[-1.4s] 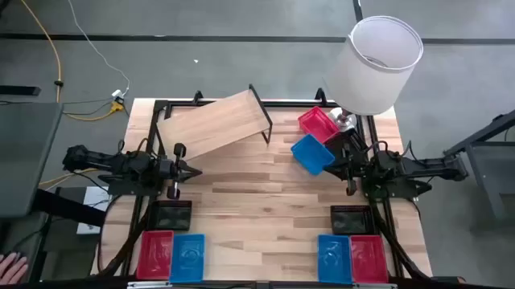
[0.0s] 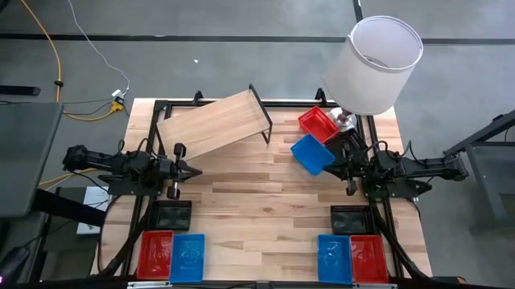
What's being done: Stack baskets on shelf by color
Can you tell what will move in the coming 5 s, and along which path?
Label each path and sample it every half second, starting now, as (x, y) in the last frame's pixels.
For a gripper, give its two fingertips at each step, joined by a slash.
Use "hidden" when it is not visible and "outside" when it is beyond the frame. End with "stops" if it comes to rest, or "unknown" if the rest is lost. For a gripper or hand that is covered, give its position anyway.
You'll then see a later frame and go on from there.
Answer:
blue plastic basket: (312, 154) (312, 154) (312, 154) (312, 154) (312, 154) (312, 154) (312, 154) (312, 154) (312, 154) (304, 165) (274, 174)
robot's right gripper: (322, 168)/(322, 168) (322, 168)/(322, 168) (322, 168)/(322, 168) (322, 166)/(322, 166) (334, 147)/(334, 147) (321, 151)/(323, 147) (319, 172)/(321, 163) (319, 177)/(321, 167) (320, 174)/(320, 165) (310, 176)/(310, 175) (284, 186)/(284, 186)

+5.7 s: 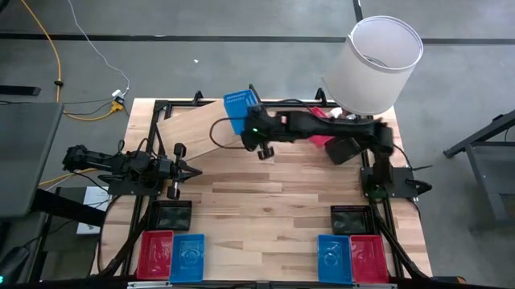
robot's right gripper: (249, 131)/(249, 131) (254, 127)/(254, 127) (256, 126)/(256, 126) (255, 130)/(255, 128) (253, 133)/(250, 126) (236, 135)/(234, 126) (220, 120)/(220, 119) (227, 111)/(227, 111) (232, 109)/(232, 109) (230, 98)/(230, 98) (257, 119)/(257, 119)

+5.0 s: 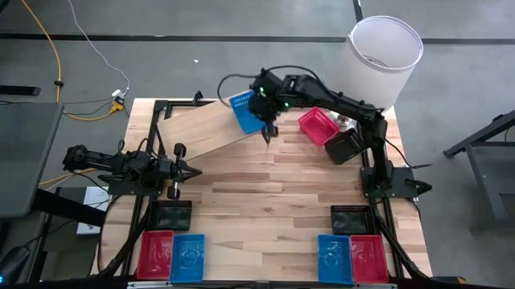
robot's right gripper: (257, 119)/(257, 119) (286, 140)/(286, 140) (313, 195)/(313, 195) (313, 223)/(313, 223) (330, 253)/(330, 245) (330, 286)/(332, 279) outside/(335, 284) (334, 285)/(336, 276) outside/(331, 281) (331, 283)/(333, 274) (331, 281)/(332, 273)

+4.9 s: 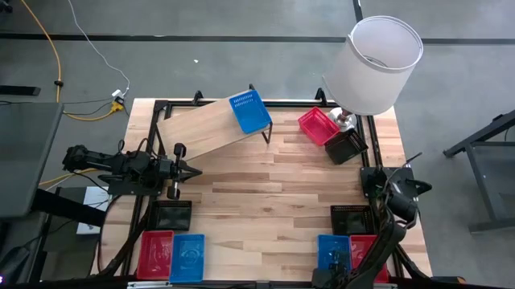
blue plastic basket: (335, 258) (336, 257) (288, 263) (249, 188) (242, 118) (248, 101) (249, 101) (250, 102) (250, 106) stops
robot's right gripper: (331, 281)/(332, 273) (332, 281)/(332, 280) (293, 287)/(293, 287) (254, 205)/(254, 205) (258, 133)/(258, 133) (259, 120)/(259, 120) stops

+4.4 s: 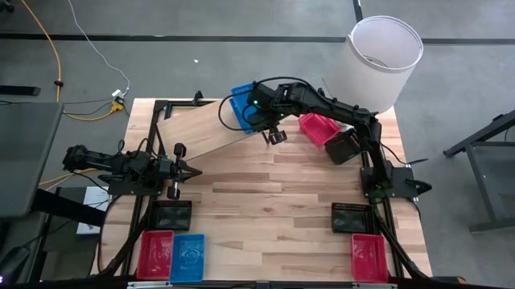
robot's left gripper: (202, 173)/(202, 173) (202, 173)/(202, 173) (202, 173)/(202, 173) (202, 173)/(202, 173) (202, 173)/(202, 173) (202, 173)/(202, 173) (202, 173)/(202, 173) (202, 173)/(202, 173) (202, 173)/(202, 173) (195, 168)/(195, 168) (218, 197)/(215, 204)
robot's right gripper: (260, 124)/(260, 124) (260, 124)/(260, 124) (259, 123)/(257, 118) (262, 115)/(260, 108) (261, 118)/(261, 118) (253, 123)/(253, 123) (285, 159)/(285, 159) (298, 184)/(298, 184) (291, 190)/(291, 190) (288, 196)/(288, 196) (288, 195)/(288, 195)

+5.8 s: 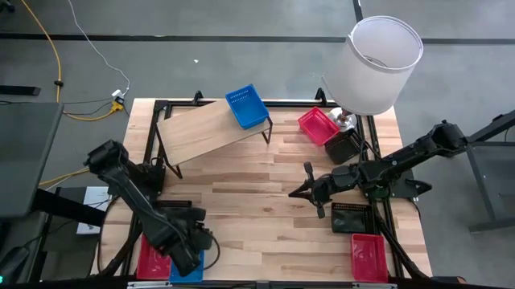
blue plastic basket: (188, 258) (188, 258) (188, 258) (188, 258) (196, 253) (245, 170) (245, 132) (245, 103) (245, 109) stops
robot's left gripper: (204, 234)/(203, 243) (202, 233)/(200, 242) (200, 233)/(198, 241) (200, 232)/(198, 239) (214, 231)/(214, 231) (246, 143)/(246, 143) (235, 82)/(235, 82) (235, 80)/(235, 80) (237, 86)/(237, 86) (237, 85)/(239, 88) (235, 84)/(240, 91)

